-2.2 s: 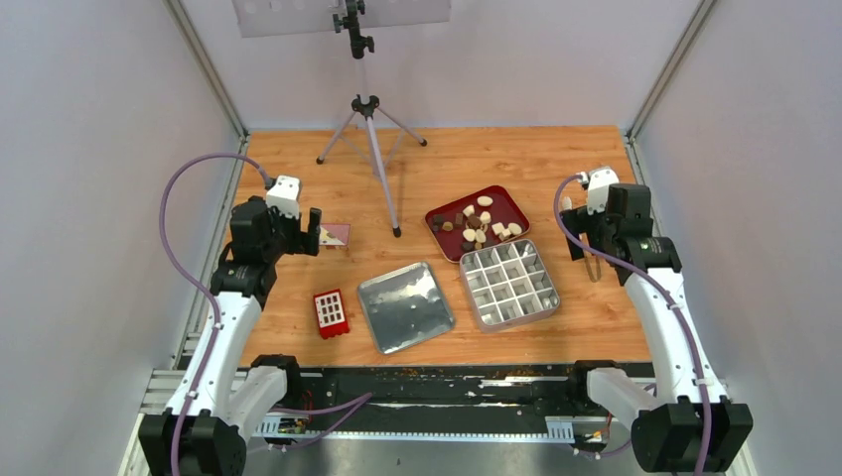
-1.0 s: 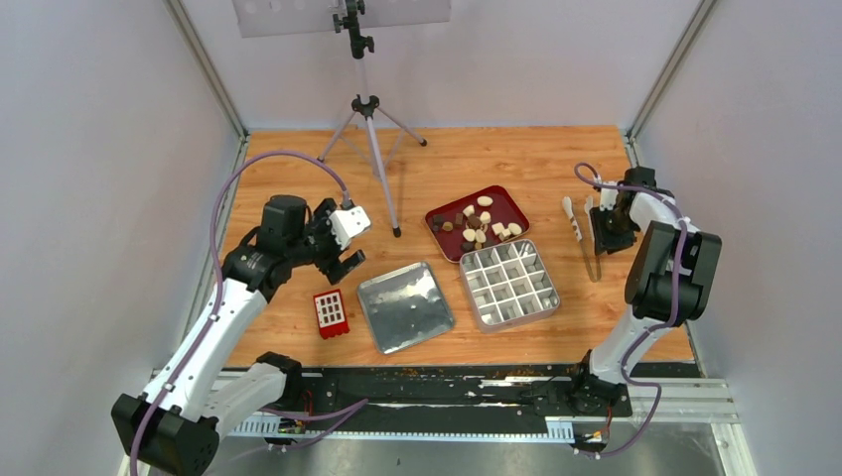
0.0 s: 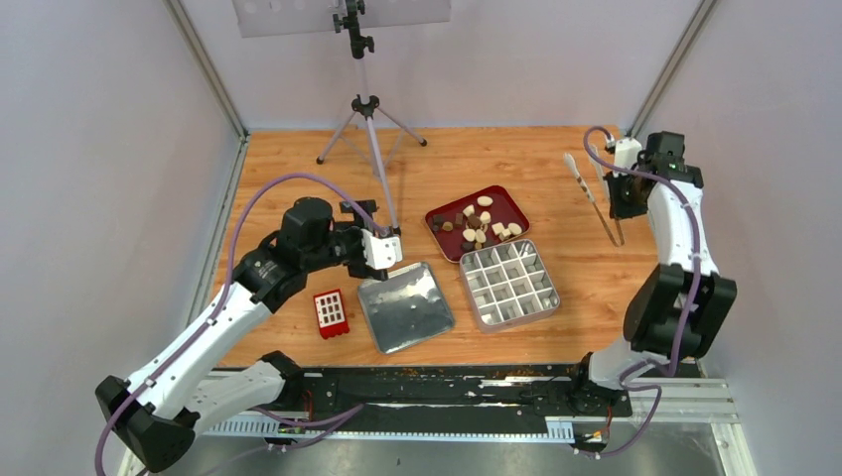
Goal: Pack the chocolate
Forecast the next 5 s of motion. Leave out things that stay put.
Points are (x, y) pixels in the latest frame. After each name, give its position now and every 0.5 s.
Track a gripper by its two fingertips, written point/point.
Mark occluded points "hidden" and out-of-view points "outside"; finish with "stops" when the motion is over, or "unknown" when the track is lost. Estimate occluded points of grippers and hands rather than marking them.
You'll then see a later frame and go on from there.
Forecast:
metal tongs with white tips: (599, 196) (548, 210) (506, 220) (504, 219) (503, 224) (503, 230) (507, 226) (507, 227) (507, 229) (508, 225) (508, 203)
robot's left gripper: (380, 210)/(387, 252) (464, 199)/(455, 231) (500, 201)/(484, 222) (496, 212)/(486, 221) (487, 212)/(482, 220) (472, 220)/(471, 230) (472, 224)/(473, 234) (473, 226)/(474, 236) (475, 226)/(476, 236) (417, 208)/(428, 240) (353, 231)/(371, 261)
robot's right gripper: (610, 216)/(611, 216) (535, 252)/(535, 251) (522, 251)/(523, 251) (519, 250)/(520, 250) (515, 244)/(528, 238) (498, 222)/(524, 210) (493, 229)/(516, 220) (494, 237)/(515, 227) (499, 238)/(509, 234) (510, 230)/(520, 225) (516, 204)/(527, 198)

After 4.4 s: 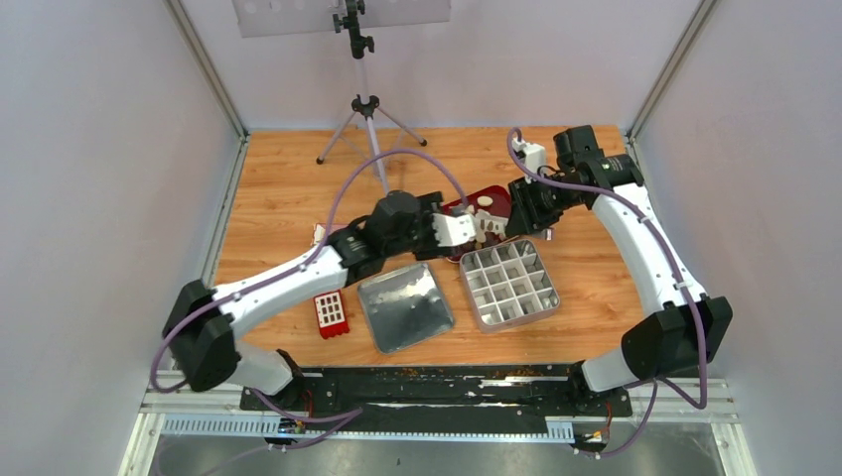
metal tongs with white tips: (508, 227) (508, 205) (507, 194) (506, 199) (518, 201) (541, 226) (550, 245) (540, 229) (518, 200) (501, 203) (495, 206)
oval white chocolate: (484, 201) (484, 201) (484, 201) (484, 201) (491, 199) (510, 219) (521, 245) (524, 251) stops
robot's left gripper: (435, 204)/(444, 236) (357, 227)/(375, 258) (345, 232)/(365, 261) (343, 232)/(363, 260) (347, 232)/(368, 260) (351, 233)/(372, 262) (354, 234)/(374, 262) (354, 233)/(375, 262) (349, 233)/(370, 261) (342, 231)/(365, 258) (341, 230)/(364, 258)
robot's right gripper: (508, 233)/(517, 228) (516, 207)/(528, 201) (510, 197)/(521, 190) (510, 205)/(518, 200) (518, 198)/(524, 194) (548, 245)/(556, 240) (556, 254)/(567, 248) (555, 239)/(563, 234) (526, 209)/(534, 204) (504, 211)/(513, 205) (497, 213)/(506, 207)

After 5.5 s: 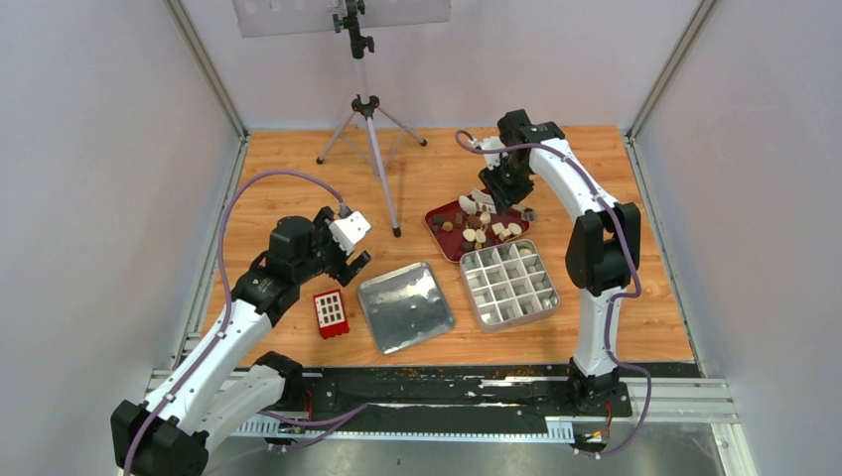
metal tongs with white tips: (495, 208) (498, 212) (504, 203) (521, 227) (532, 244) (535, 243) (524, 227) (515, 219) (512, 214) (524, 232) (530, 243)
white chocolate piece: (468, 210) (470, 206) (472, 192) (487, 217) (498, 242) (504, 256) stops
white chocolate piece: (485, 217) (485, 217) (485, 217) (485, 217) (485, 217) (485, 217) (485, 217) (484, 214) (482, 208) (489, 222) (492, 237)
robot's right gripper: (500, 213)/(509, 208) (503, 219)/(509, 215) (508, 209)/(513, 206) (532, 248)/(536, 244) (543, 260)/(548, 255) (541, 252)/(549, 246) (527, 228)/(534, 223) (520, 226)/(529, 219) (519, 221)/(524, 217) (531, 223)/(536, 218) (540, 257)/(545, 253)

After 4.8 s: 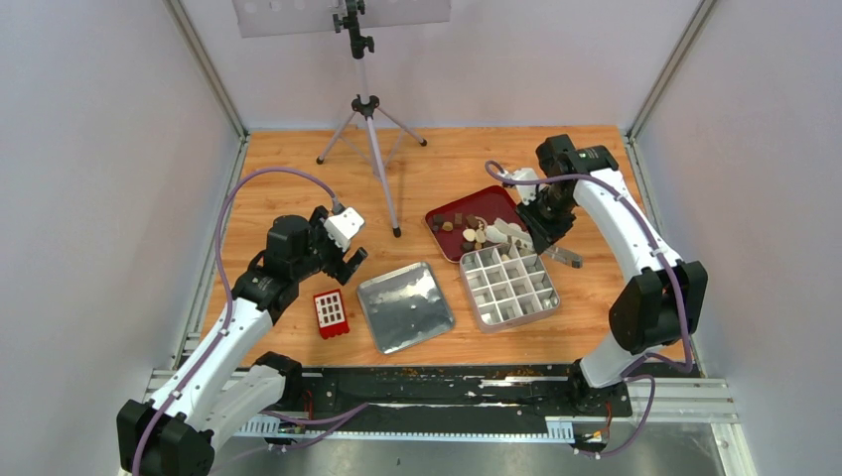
metal tongs with white tips: (531, 243) (528, 243) (525, 242) (502, 236) (500, 234) (502, 236) (498, 239) (484, 236) (487, 243) (492, 237) (489, 235)
white chocolate piece: (493, 231) (490, 247) (487, 263) (487, 263) (487, 263) (487, 263) (487, 263) (487, 263) (487, 263) hidden hidden
robot's left gripper: (338, 231)/(362, 257) (338, 231)/(363, 257) (338, 232)/(363, 258) (334, 231)/(360, 257) (331, 235)/(358, 260) (332, 234)/(358, 259) (332, 235)/(358, 259) (374, 223)/(388, 257) (466, 212)/(461, 245) (471, 217)/(470, 228) (468, 212)/(469, 224)
robot's right gripper: (539, 251)/(545, 247) (538, 261)/(545, 255) (531, 252)/(537, 247) (508, 238)/(513, 233) (506, 240)/(513, 234) (510, 244)/(518, 236) (506, 246)/(511, 240) (500, 245)/(504, 241) (490, 250)/(494, 246) (490, 248)/(498, 240) (491, 245)/(497, 239)

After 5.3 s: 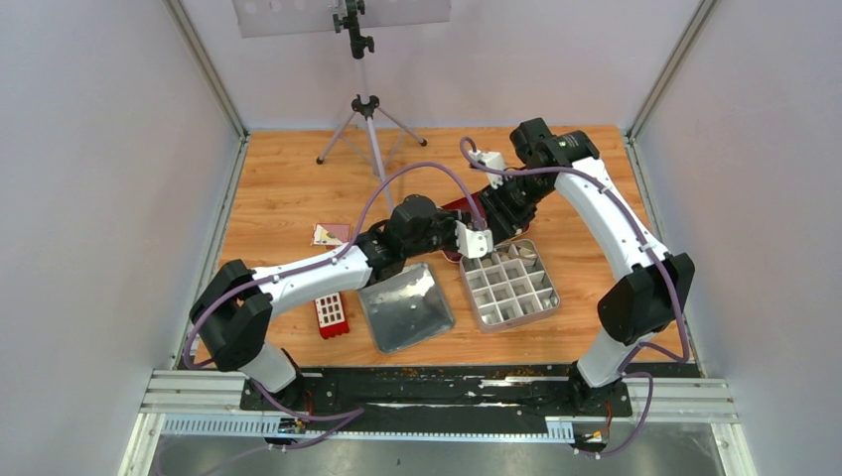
metal tongs with white tips: (487, 234) (480, 231) (471, 227) (467, 223) (470, 221) (474, 216) (476, 213) (486, 217) (488, 224) (489, 231) (488, 238)
robot's left gripper: (468, 214)/(469, 224) (460, 223)/(460, 223) (457, 221)/(457, 221) (458, 218)/(458, 218) (464, 221)/(464, 221) (468, 214)/(468, 214) (463, 204)/(464, 211) (446, 203)/(449, 233) (481, 199)/(480, 232) (480, 214)/(479, 230) (481, 221)/(480, 231)
robot's right gripper: (490, 244)/(499, 237) (496, 249)/(510, 248) (512, 214)/(523, 216) (513, 207)/(527, 214) (497, 219)/(505, 232) (498, 232)/(502, 241) (497, 234)/(500, 237) (504, 237)/(509, 238) (507, 237)/(513, 237) (509, 241)/(514, 241) (502, 235)/(518, 235)

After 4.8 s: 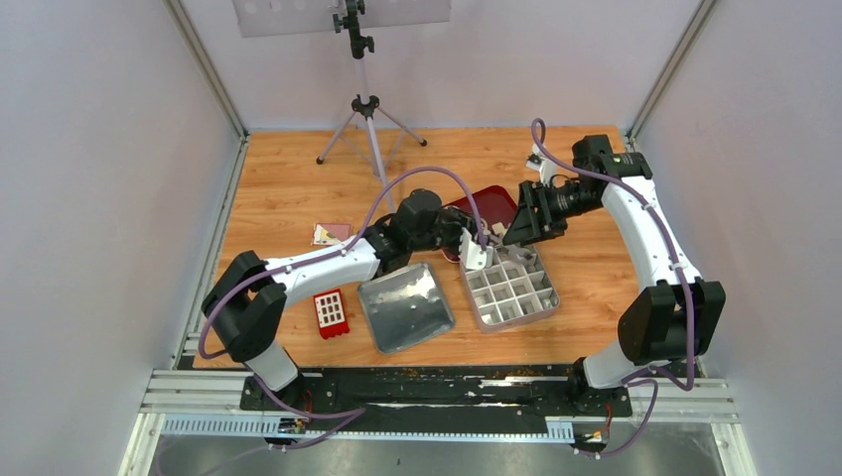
metal tongs with white tips: (489, 239) (484, 236) (476, 226) (474, 225) (474, 225) (474, 225) (475, 224) (490, 201) (507, 229) (505, 229) (497, 229)
robot's left gripper: (481, 218)/(480, 229) (480, 223)/(479, 232) (462, 221)/(461, 235) (389, 224)/(400, 246) (371, 230)/(384, 252) (372, 235)/(384, 256) (373, 235)/(385, 257) (368, 226)/(381, 248) (368, 231)/(382, 253) stops
robot's right gripper: (504, 242)/(518, 242) (501, 237)/(519, 239) (506, 229)/(520, 227) (479, 221)/(495, 200) (477, 232)/(490, 211) (475, 243)/(486, 224) (478, 242)/(483, 232) (491, 217)/(497, 210) (514, 242)/(522, 234) (510, 242)/(519, 235) (501, 243)/(509, 235)

